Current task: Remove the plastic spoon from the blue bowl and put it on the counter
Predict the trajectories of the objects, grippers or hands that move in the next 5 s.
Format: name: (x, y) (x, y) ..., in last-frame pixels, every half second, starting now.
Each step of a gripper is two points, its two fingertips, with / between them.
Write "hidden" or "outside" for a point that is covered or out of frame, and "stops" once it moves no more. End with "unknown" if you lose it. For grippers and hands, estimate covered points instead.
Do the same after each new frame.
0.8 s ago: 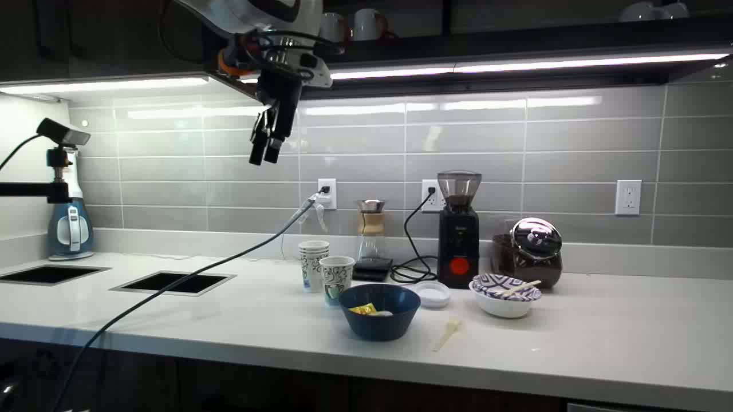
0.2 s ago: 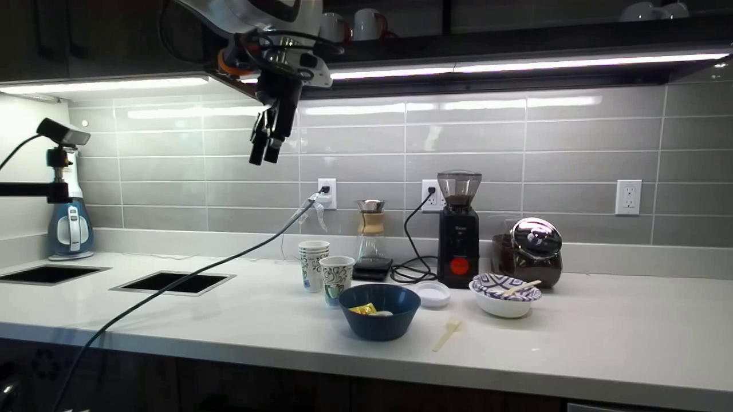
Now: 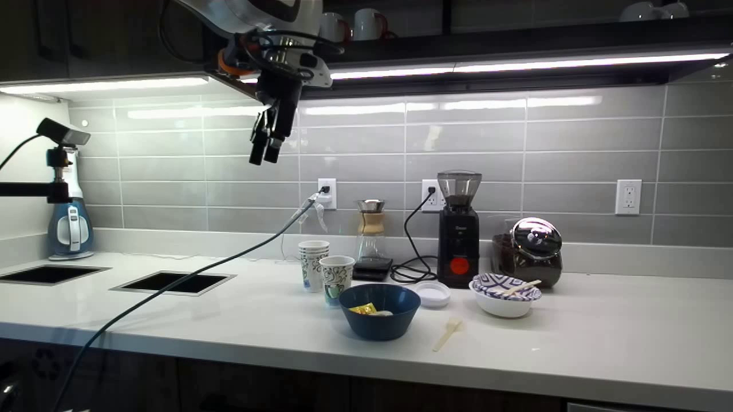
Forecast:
cream plastic spoon: (379, 315) (379, 315) (379, 315) (379, 315) (379, 315) (379, 315) (379, 315) (379, 315) (379, 315) (388, 304) (404, 285)
gripper: (271, 161)/(258, 164) (320, 182)/(301, 187) (345, 246)/(318, 241) (368, 289)/(339, 276) (373, 286)/(343, 275) (381, 292)/(348, 283) (379, 307)/(352, 299) (382, 317)/(361, 312) (377, 316)/(370, 314) (382, 305)/(377, 304) (395, 276)/(390, 275)

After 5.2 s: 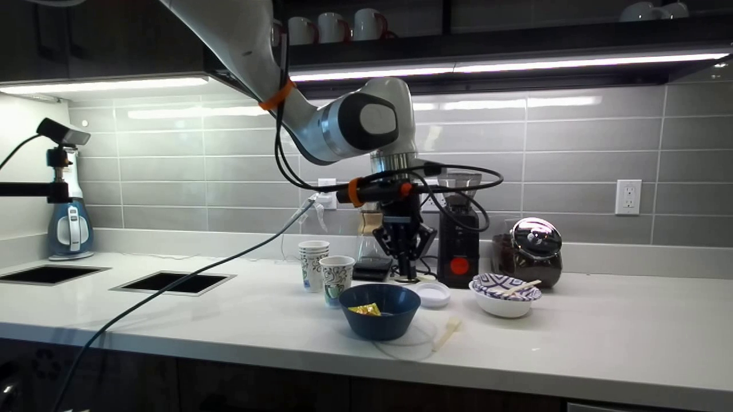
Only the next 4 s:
cream plastic spoon: (410, 278) (454, 311) (463, 336) stops
gripper: (413, 278)/(407, 278) (452, 315)/(446, 314) (462, 335)/(456, 334) (462, 332)/(456, 331) (464, 334)/(459, 333) (474, 325)/(453, 323) (473, 288)/(434, 283) (424, 260)/(385, 252) (409, 229)/(367, 225)

